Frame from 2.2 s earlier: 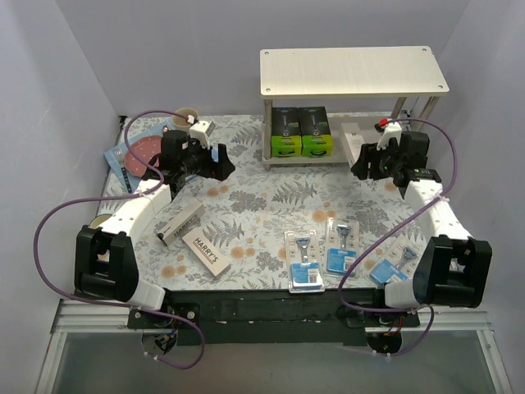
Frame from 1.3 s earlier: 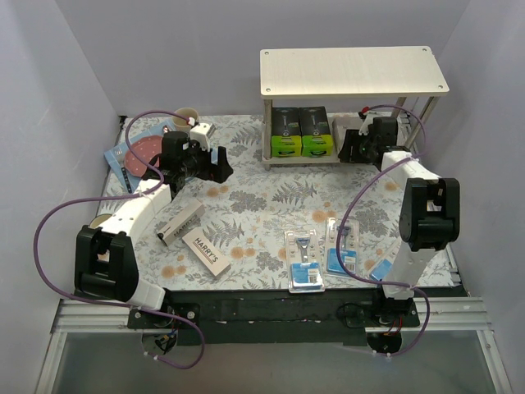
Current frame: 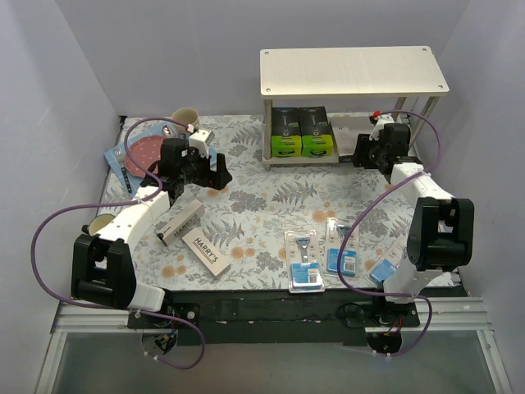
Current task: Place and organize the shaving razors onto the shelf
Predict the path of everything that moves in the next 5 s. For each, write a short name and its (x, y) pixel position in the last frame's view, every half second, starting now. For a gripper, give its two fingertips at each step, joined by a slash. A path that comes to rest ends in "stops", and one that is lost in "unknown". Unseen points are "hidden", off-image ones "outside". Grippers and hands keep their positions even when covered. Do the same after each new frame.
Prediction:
white Harry's razor box: (206, 251) (206, 251) (206, 251) (206, 251) (206, 251) (213, 243) (224, 229) (226, 225) (226, 226) (221, 208) (218, 197)
robot's left gripper: (210, 170)/(231, 177) (209, 172)/(231, 178) (210, 175)/(232, 181) (205, 181)/(226, 192) (202, 229)/(197, 256) (218, 243)/(209, 266) (243, 208)/(240, 227) (229, 205)/(232, 221) (225, 235)/(225, 236) (212, 216)/(213, 217) (213, 195)/(220, 203)
robot's right gripper: (352, 159)/(365, 158) (348, 161)/(359, 161) (344, 156)/(355, 156) (343, 170)/(360, 169) (339, 188)/(358, 183) (339, 186)/(360, 180) (336, 189)/(355, 183) (307, 197)/(321, 183) (301, 194)/(314, 179) (300, 196)/(313, 180) (267, 199)/(274, 178)

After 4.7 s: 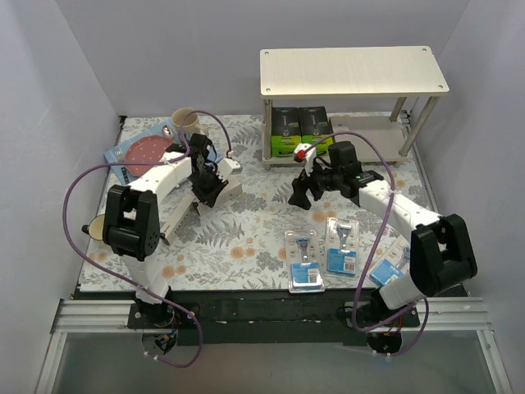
white Harry's razor box: (218, 197) (218, 197) (221, 200) (230, 213) (237, 225) (236, 220) (236, 220) (236, 220) (238, 221) (263, 208) (315, 176)
robot's left gripper: (212, 205)/(213, 207) (206, 194)/(218, 205) (207, 201)/(215, 208) (223, 216)/(226, 221) (227, 229)/(232, 235) (215, 192)/(231, 207) (201, 165)/(225, 177) (198, 168)/(223, 178) (198, 168)/(223, 178) (194, 161)/(221, 169) (193, 168)/(220, 168)
robot's right gripper: (288, 201)/(298, 183) (259, 193)/(265, 172) (267, 201)/(273, 179) (275, 208)/(281, 186) (278, 211)/(283, 188) (273, 213)/(273, 190) (259, 230)/(249, 209) (254, 226)/(245, 205) (256, 228)/(249, 213) (273, 206)/(275, 191) (352, 161)/(367, 156)

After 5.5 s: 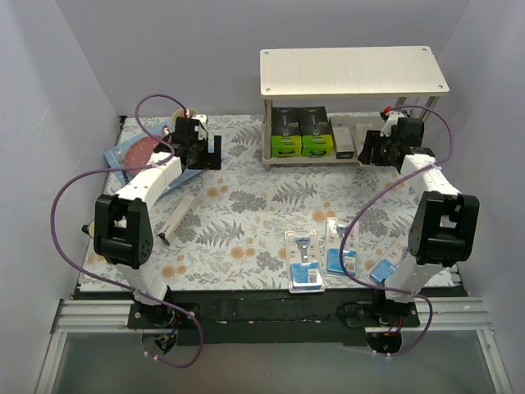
white Harry's razor box: (365, 144) (369, 139) (367, 137) (366, 135) (363, 135) (368, 142) (336, 182) (271, 235) (282, 225) (331, 193) (379, 160)
robot's left gripper: (190, 164)/(218, 164) (187, 162)/(215, 164) (187, 162)/(214, 164) (186, 164)/(214, 167) (186, 165)/(214, 167) (186, 165)/(214, 168) (192, 165)/(219, 169) (193, 169)/(220, 176) (196, 189)/(221, 198) (200, 186)/(225, 193) (202, 179)/(227, 184)
robot's right gripper: (361, 157)/(377, 158) (363, 150)/(379, 151) (362, 150)/(378, 150) (359, 148)/(375, 147) (357, 148)/(374, 147) (362, 152)/(378, 152) (353, 193)/(367, 185) (291, 238)/(283, 222) (284, 233)/(276, 218) (344, 185)/(358, 174) (374, 178)/(390, 177)

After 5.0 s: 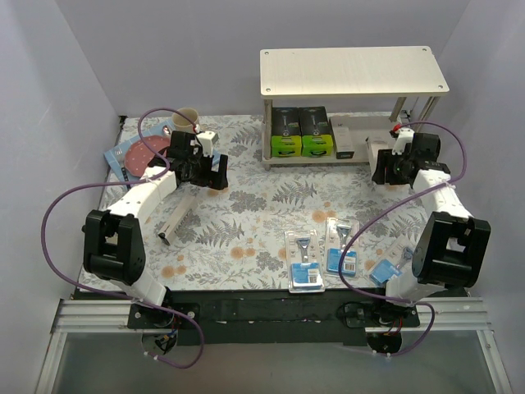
white Harry's razor box: (342, 137) (342, 137) (352, 163) (361, 185) (361, 185) (361, 185) (361, 184) (363, 183) (360, 195) (359, 201) (357, 200)
white Harry's razor box: (379, 160) (379, 149) (365, 162) (335, 184) (303, 204) (292, 214) stops
robot's right gripper: (374, 178)/(390, 177) (373, 166)/(389, 166) (369, 176)/(384, 174) (334, 209)/(341, 195) (316, 218)/(318, 202) (316, 216)/(317, 194) (358, 195)/(360, 172) (365, 197)/(364, 178) (356, 210)/(367, 199) (356, 208)/(372, 194) (363, 215)/(374, 201)

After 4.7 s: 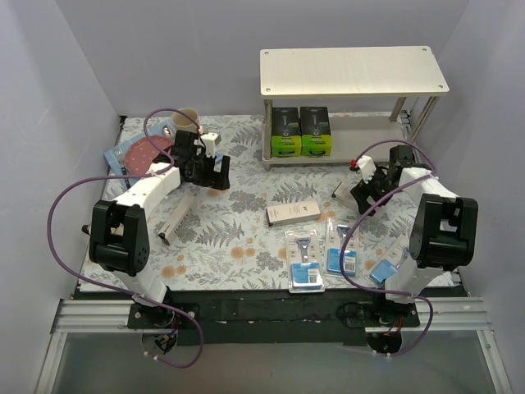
white Harry's razor box: (358, 201) (356, 199) (360, 155) (351, 136) (345, 131) (344, 130) (343, 133) stops
robot's left gripper: (205, 181)/(229, 186) (205, 181)/(229, 186) (208, 178)/(232, 183) (206, 180)/(231, 186) (207, 181)/(231, 188) (209, 182)/(233, 189) (211, 184)/(235, 191) (213, 183)/(237, 191) (215, 184)/(239, 193) (205, 192)/(228, 204) (204, 189)/(227, 201)
robot's right gripper: (361, 212)/(375, 195) (362, 215)/(371, 203) (360, 165)/(375, 163) (346, 148)/(361, 148) (338, 143)/(353, 144) (338, 141)/(353, 142) (335, 144)/(359, 146) (341, 154)/(367, 154) (319, 215)/(328, 194) (315, 219)/(308, 196) (304, 222)/(297, 202)

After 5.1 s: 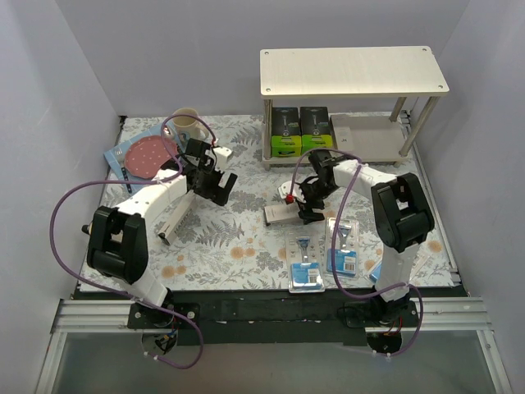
white Harry's razor box: (290, 213) (334, 173) (364, 149) (379, 142) (360, 138) stops
white Harry's razor box: (178, 219) (178, 219) (178, 219) (178, 219) (178, 219) (178, 219) (178, 219) (178, 219) (178, 219) (183, 221) (205, 227)
robot's left gripper: (203, 189)/(227, 201) (204, 188)/(228, 200) (205, 187)/(229, 198) (203, 189)/(227, 200) (201, 193)/(225, 205) (199, 195)/(223, 207) (199, 195)/(223, 207) (197, 194)/(222, 206) (176, 204)/(202, 216) (174, 212)/(199, 222) (206, 228)/(227, 233)
robot's right gripper: (304, 223)/(297, 204) (315, 204)/(317, 189) (377, 154)/(393, 152) (371, 151)/(386, 153) (355, 147)/(371, 147) (357, 148)/(373, 147) (356, 145)/(372, 144) (354, 145)/(372, 145) (362, 153)/(383, 152) (360, 178)/(380, 177) (357, 179)/(378, 178)

